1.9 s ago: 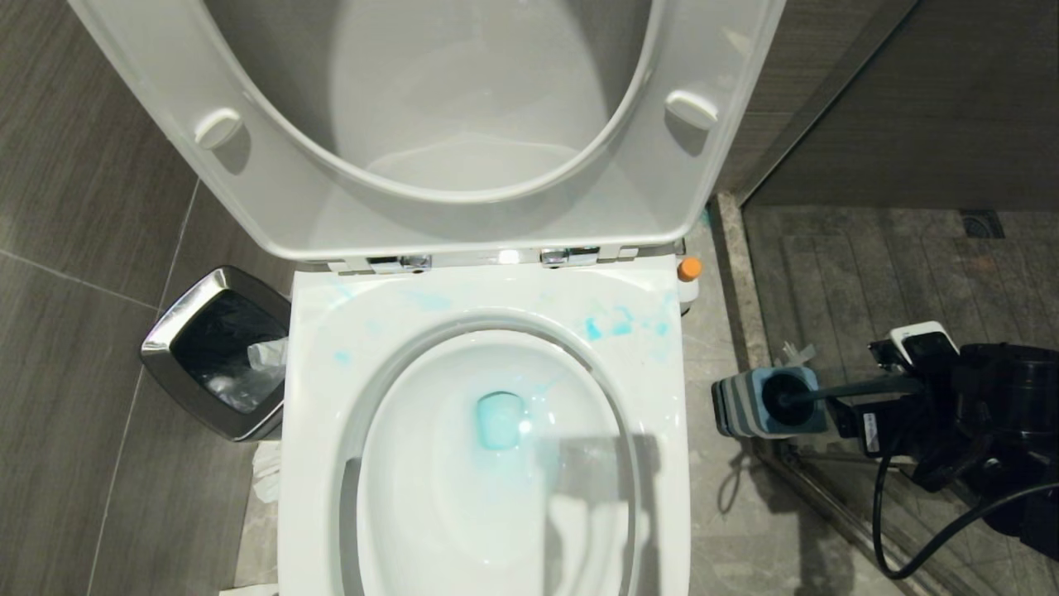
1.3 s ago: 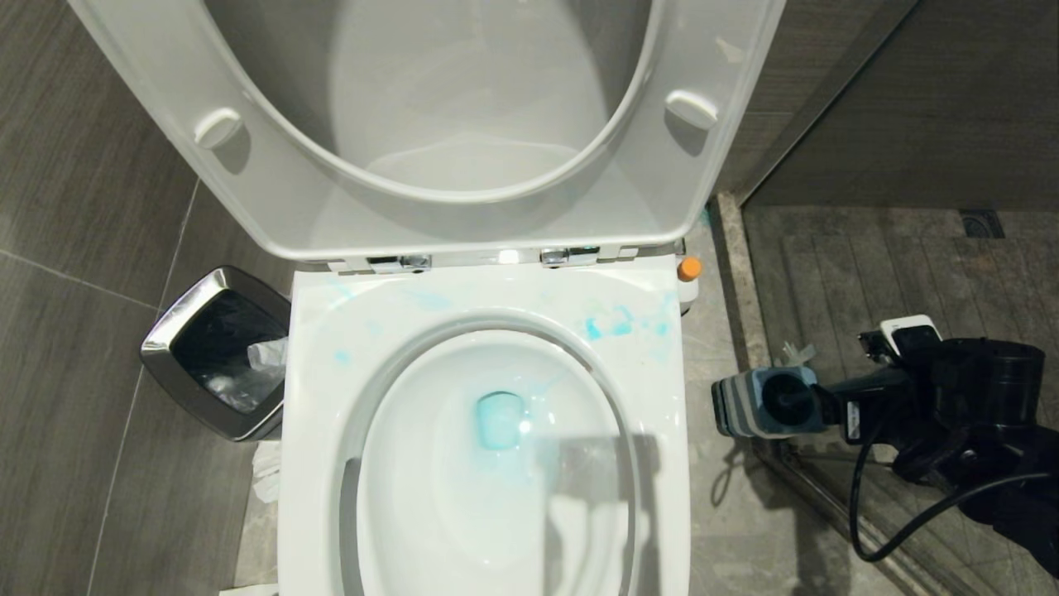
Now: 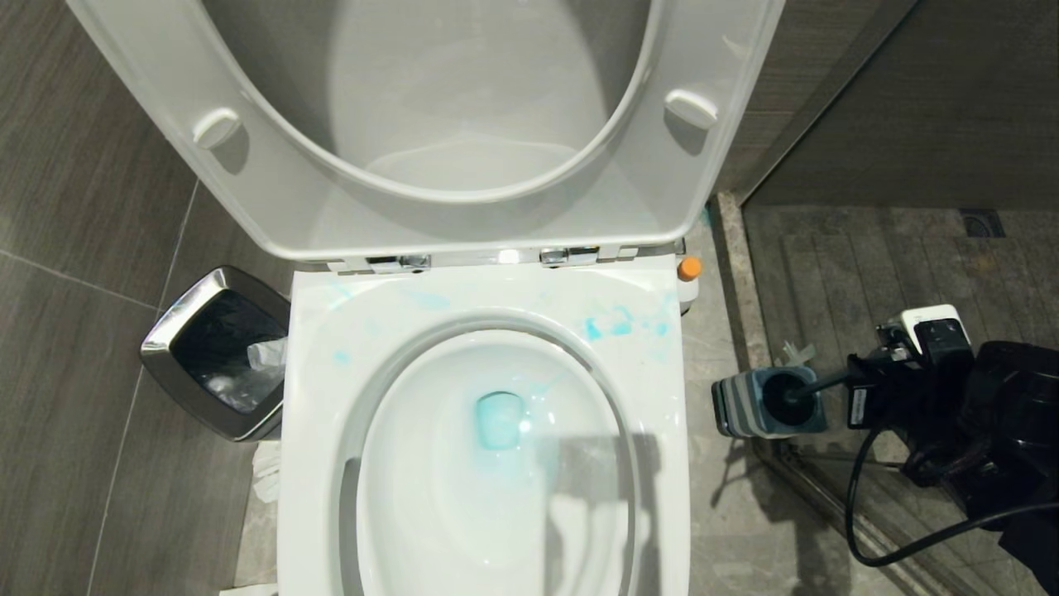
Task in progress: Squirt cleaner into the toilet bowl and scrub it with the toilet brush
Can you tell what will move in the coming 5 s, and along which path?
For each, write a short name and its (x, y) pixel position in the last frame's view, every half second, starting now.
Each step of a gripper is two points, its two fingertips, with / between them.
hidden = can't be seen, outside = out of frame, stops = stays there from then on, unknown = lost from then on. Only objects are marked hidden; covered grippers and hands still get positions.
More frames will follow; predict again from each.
blue toilet brush with black bristles: (832, 382) (854, 381) (898, 384) (930, 373) (931, 332) (934, 326) (928, 306) (927, 306) (918, 288) (911, 277) (857, 212)
robot's right gripper: (856, 366)/(873, 364) (867, 375)/(884, 373) (914, 383)/(932, 381) (953, 372)/(971, 369) (997, 304)/(1015, 302) (1053, 260)/outside (1035, 228)/(1053, 223) (1031, 239)/(1049, 234) (1029, 217)/(1046, 212) (1000, 212)/(1017, 206) (937, 153)/(954, 148)

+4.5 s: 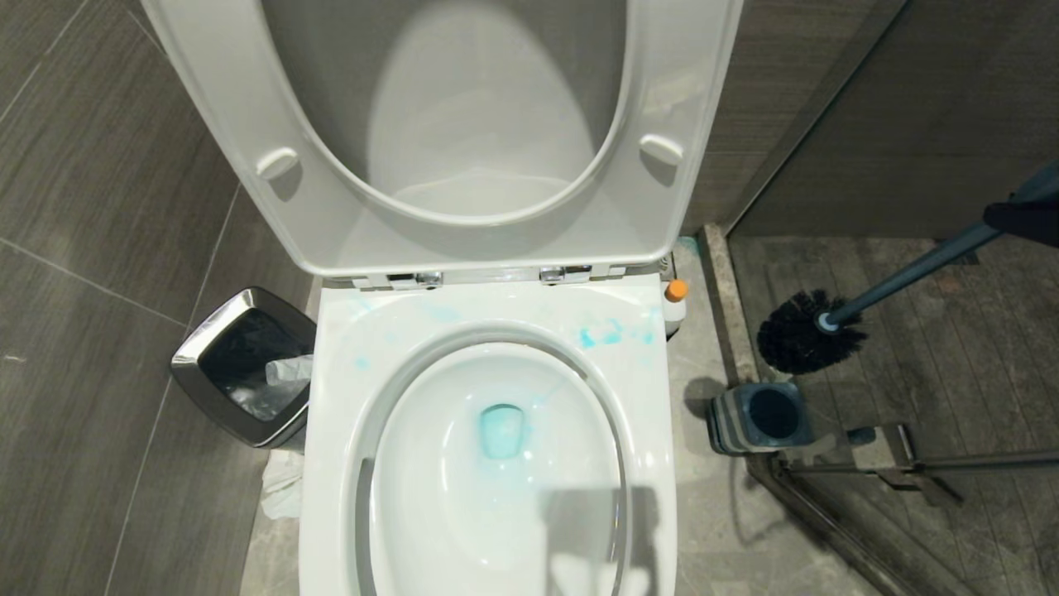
blue toilet brush with black bristles: (910, 276) (853, 207) (776, 171) (663, 204) (551, 303) (524, 364) (507, 411) (504, 425) (503, 434) (504, 411) (502, 399)
robot's right gripper: (998, 211)/(1016, 205) (927, 148)/(945, 143) (783, 128)/(802, 124) (659, 190)/(677, 185) (533, 291)/(547, 286) (519, 341)/(529, 337) (492, 408)/(501, 403) (490, 407)/(500, 402) (505, 445)/(515, 440) (495, 400)/(496, 399) (498, 389)/(500, 388)

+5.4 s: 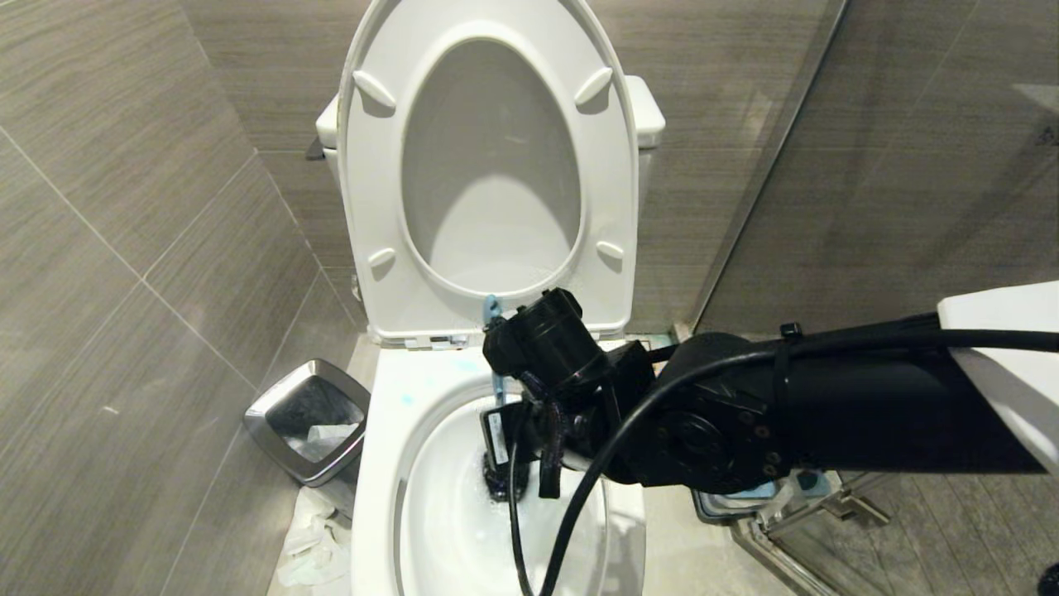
robot's right gripper: (515, 421)/(517, 421) (541, 421)/(542, 420) (567, 398)/(568, 398) (553, 387)/(554, 387) (543, 380)/(583, 376) (496, 345)/(556, 339) (477, 349)/(543, 340) (465, 354)/(531, 343) (464, 353)/(529, 343) (486, 343)/(511, 340) (497, 341)/(508, 340)

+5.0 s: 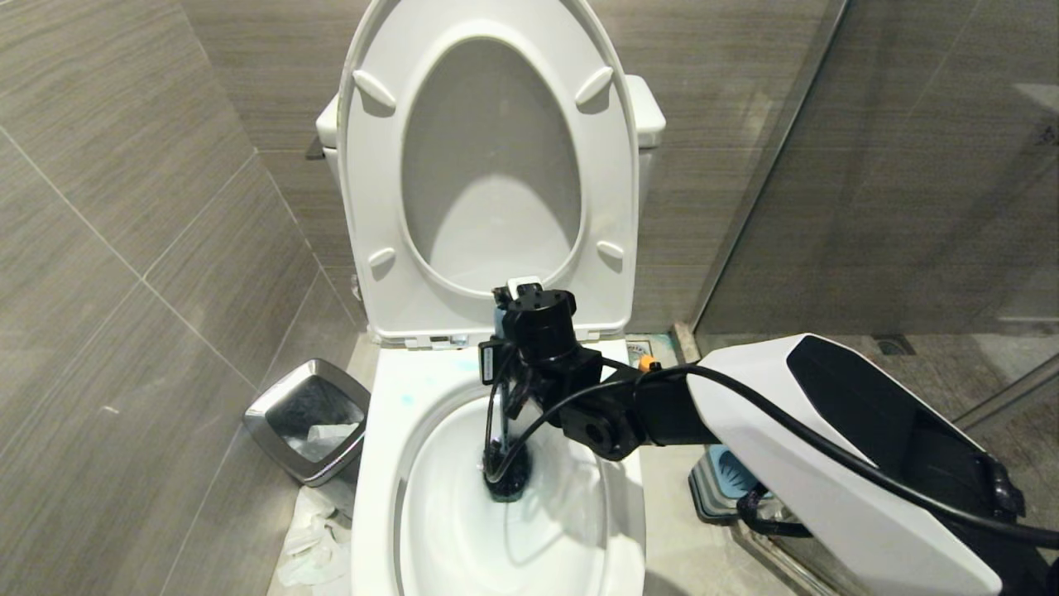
blue toilet brush with black bristles: (506, 397) (524, 415) (538, 459) (534, 433) (529, 408) (513, 393) (489, 396) (465, 423) (440, 429) stops
robot's right gripper: (497, 341)/(508, 340) (531, 378)/(542, 374) (541, 431)/(553, 422) (533, 448)/(544, 438) (536, 381)/(547, 375) (514, 356)/(524, 351) (476, 362)/(486, 356) (458, 409)/(468, 402) (491, 446)/(492, 445) (502, 397)/(503, 397) (455, 370)/(456, 369)

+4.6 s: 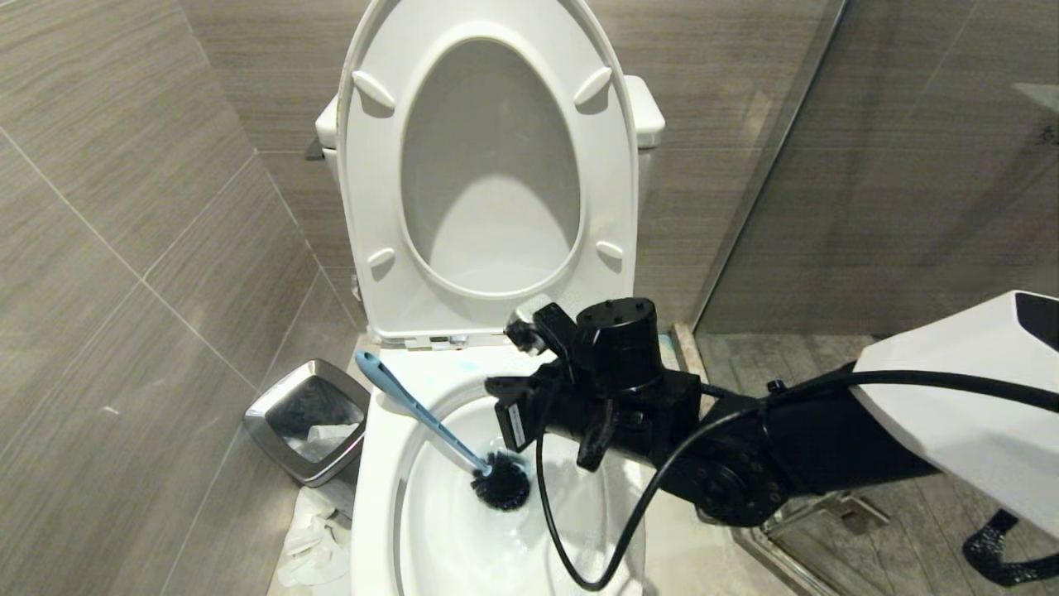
blue toilet brush with black bristles: (442, 430) (442, 430) (442, 430) (442, 430) (442, 430) (442, 430) (442, 430) (445, 426) (448, 423) (471, 410) (478, 405)
robot's right gripper: (490, 385)/(491, 384) (455, 369)/(456, 368) (440, 381)/(465, 351) (420, 402)/(454, 350) (401, 408)/(437, 352) (387, 431)/(425, 370) (389, 420)/(436, 364) (400, 423)/(452, 372) (419, 410)/(472, 366) (445, 380)/(500, 344) (449, 374)/(503, 338)

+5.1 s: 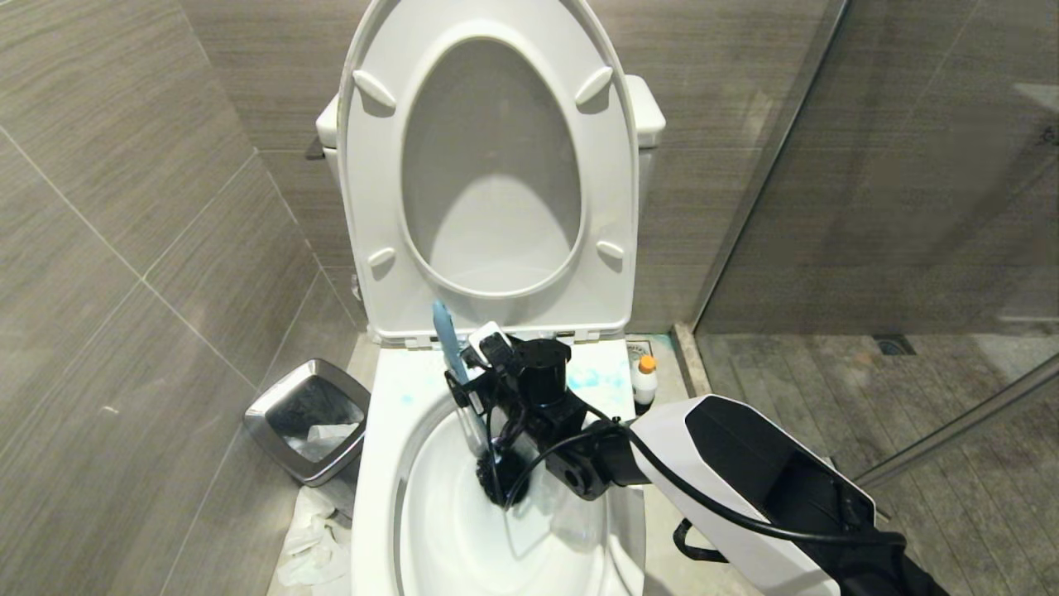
blue toilet brush with black bristles: (478, 404) (478, 404) (478, 404) (485, 402) (501, 401) (516, 404) stops
robot's right gripper: (447, 374)/(502, 339) (438, 373)/(493, 337) (440, 375)/(494, 339) (461, 359)/(518, 330) (476, 350)/(535, 319) (497, 339)/(558, 308) (504, 342)/(565, 310) (494, 333)/(555, 309) (495, 336)/(555, 312) (503, 330)/(548, 313) (516, 325)/(534, 318)

